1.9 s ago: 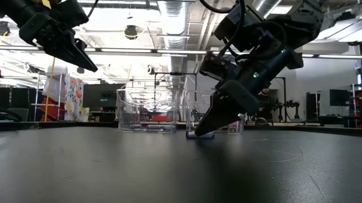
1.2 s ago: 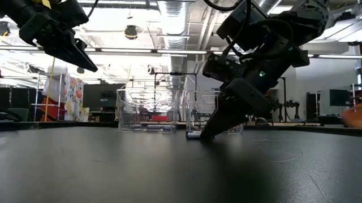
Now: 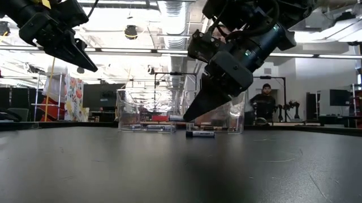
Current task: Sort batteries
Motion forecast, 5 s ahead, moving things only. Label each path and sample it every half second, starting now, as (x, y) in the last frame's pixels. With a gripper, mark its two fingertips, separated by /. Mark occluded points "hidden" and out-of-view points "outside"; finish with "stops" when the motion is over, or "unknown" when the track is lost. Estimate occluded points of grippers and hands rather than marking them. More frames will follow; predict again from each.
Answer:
silver and blue battery: (183, 118) (177, 112) (158, 70) (156, 64) (155, 96) (155, 111) (143, 121) (133, 127) (131, 128) stops
robot's right gripper: (189, 120)/(189, 120) (187, 118)/(187, 118) (156, 69)/(157, 69) (159, 54)/(160, 54) (153, 93)/(154, 93) (156, 111)/(157, 111) (158, 112)/(160, 112) (161, 96)/(164, 96) (182, 68)/(184, 68) (221, 56)/(223, 59) (275, 106)/(276, 109)

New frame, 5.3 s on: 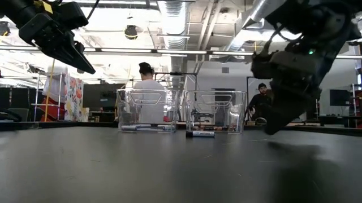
silver and black battery: (204, 134) (204, 134) (203, 134) (203, 134) (203, 134) (203, 134) (202, 134) (200, 135) (198, 135) (197, 135) (195, 113)
robot's left gripper: (94, 72)/(90, 70) (93, 73)/(89, 72) (93, 73)/(88, 72) (91, 75)/(87, 73) (91, 75)/(87, 73) (91, 75)/(87, 74) (90, 76)/(86, 74) (90, 76)/(86, 75) stops
robot's right gripper: (269, 133)/(271, 135) (239, 134)/(241, 136) (231, 138)/(232, 138) (217, 142)/(218, 141) (222, 144)/(225, 144) (226, 137)/(227, 136) (207, 138)/(209, 137) (203, 134)/(204, 134) (195, 152)/(196, 150) (193, 150)/(193, 149) (193, 132)/(193, 132)

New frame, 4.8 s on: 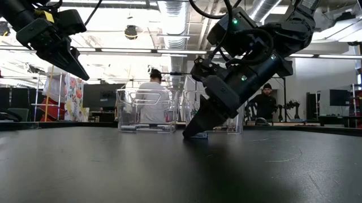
silver and black battery: (196, 135) (195, 80) (166, 29) (151, 71) (148, 101) (149, 120) (148, 127) stops
robot's left gripper: (88, 78)/(84, 76) (88, 78)/(84, 76) (89, 77)/(85, 76) (89, 77)/(85, 75) (88, 78)/(85, 76) (88, 78)/(85, 76) (88, 78)/(85, 76) (88, 78)/(85, 76) (88, 78)/(85, 76) (89, 77)/(86, 74) (118, 64)/(117, 61)
robot's right gripper: (193, 147)/(193, 147) (188, 81)/(188, 82) (158, 25)/(159, 27) (137, 60)/(139, 61) (147, 108)/(148, 109) (145, 108)/(150, 110) (144, 108)/(150, 110) (155, 67)/(160, 70) (182, 49)/(187, 54) (226, 62)/(233, 69) (275, 84)/(279, 91)

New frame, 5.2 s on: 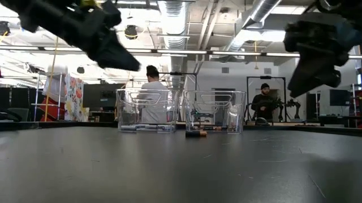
black and copper battery: (196, 134) (196, 134) (196, 134) (196, 134) (198, 134) (198, 102) (198, 69) (201, 88) (206, 118) (208, 127) (208, 128)
robot's left gripper: (140, 68)/(140, 65) (185, 97)/(188, 97) (205, 125)/(210, 128) (197, 141)/(200, 145) (194, 148)/(195, 149) (206, 111)/(207, 111) (199, 59)/(200, 58) (206, 91)/(206, 91) (210, 117)/(210, 117) (210, 116)/(211, 117) (211, 104)/(213, 105)
robot's right gripper: (291, 89)/(294, 96) (300, 81)/(301, 89) (303, 73)/(303, 82) (307, 72)/(307, 82) (307, 73)/(307, 82) (311, 90)/(311, 97) (308, 119)/(311, 122) (286, 122)/(294, 127) (281, 121)/(290, 127) stops

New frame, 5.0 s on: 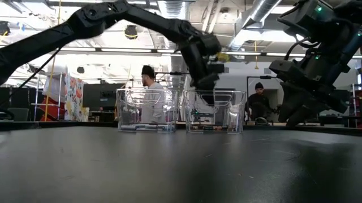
robot's left gripper: (211, 104)/(213, 105) (213, 55)/(217, 53) (233, 65)/(236, 61) (187, 68)/(190, 64) (126, 64)/(128, 59) (86, 67)/(84, 61) (74, 72)/(70, 65) (78, 70)/(76, 63) (80, 70)/(79, 63) (83, 70)/(82, 64) (86, 71)/(86, 65)
robot's right gripper: (280, 122)/(289, 127) (280, 122)/(288, 127) (292, 114)/(299, 120) (314, 87)/(319, 95) (316, 72)/(324, 79) outside outside outside outside outside outside

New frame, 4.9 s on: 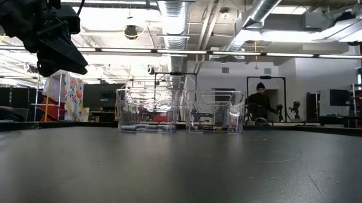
dark battery: hidden hidden hidden hidden hidden hidden hidden (253, 62) (212, 60) (204, 95) (205, 123)
robot's left gripper: (85, 71)/(85, 64) (86, 71)/(86, 65) (86, 72)/(86, 66) (87, 72)/(86, 66) (86, 72)/(86, 66) (86, 72)/(86, 66) (87, 72)/(86, 66) (88, 71)/(84, 67) (100, 77)/(99, 75) (102, 82)/(103, 81) (102, 83)/(104, 81)
robot's right gripper: outside outside outside outside outside outside outside (268, 63)/(273, 65) (204, 47)/(206, 49) (201, 99)/(203, 99) (204, 124)/(207, 124)

